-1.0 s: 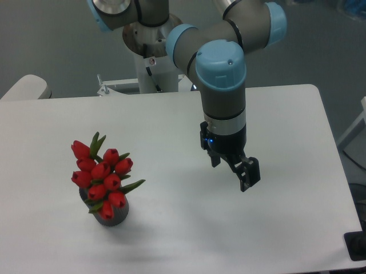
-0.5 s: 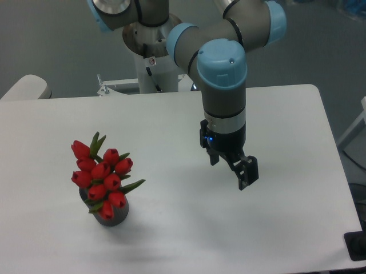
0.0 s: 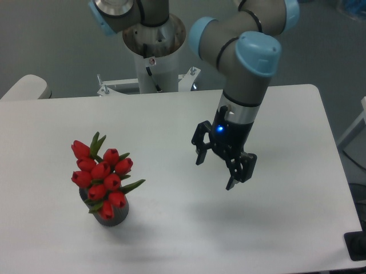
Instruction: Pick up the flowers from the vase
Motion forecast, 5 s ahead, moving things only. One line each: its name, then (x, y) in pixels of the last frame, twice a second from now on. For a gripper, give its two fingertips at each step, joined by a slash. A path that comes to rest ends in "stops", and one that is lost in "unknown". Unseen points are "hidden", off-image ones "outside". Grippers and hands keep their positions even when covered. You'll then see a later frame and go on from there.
red tulip bouquet: (103, 179) (103, 179) (103, 179) (103, 179) (103, 179) (103, 179) (103, 179) (102, 179) (98, 176) (96, 172) (97, 169)
gripper: (228, 187)/(200, 164) (197, 179)/(170, 156) (162, 176)/(136, 151) (139, 179)/(115, 153) (130, 187)/(107, 160) (126, 191)/(103, 163) (114, 193)/(93, 163) (111, 195)/(91, 166) (103, 193)/(91, 175) (101, 190)/(94, 180) (101, 188)/(94, 177)

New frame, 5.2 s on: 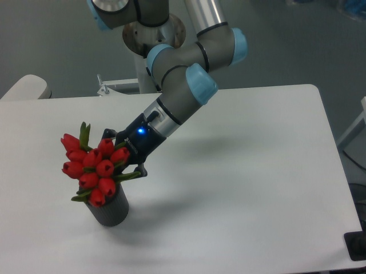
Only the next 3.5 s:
red tulip bouquet: (97, 168) (99, 162) (98, 148) (102, 128) (125, 121) (158, 125) (212, 153) (226, 166)
gripper: (101, 185)/(93, 175) (103, 181)/(94, 170) (103, 171)/(93, 161) (104, 157)/(92, 147) (115, 142)/(104, 133) (154, 148)/(141, 139) (212, 179)/(199, 171) (227, 190)/(214, 183)

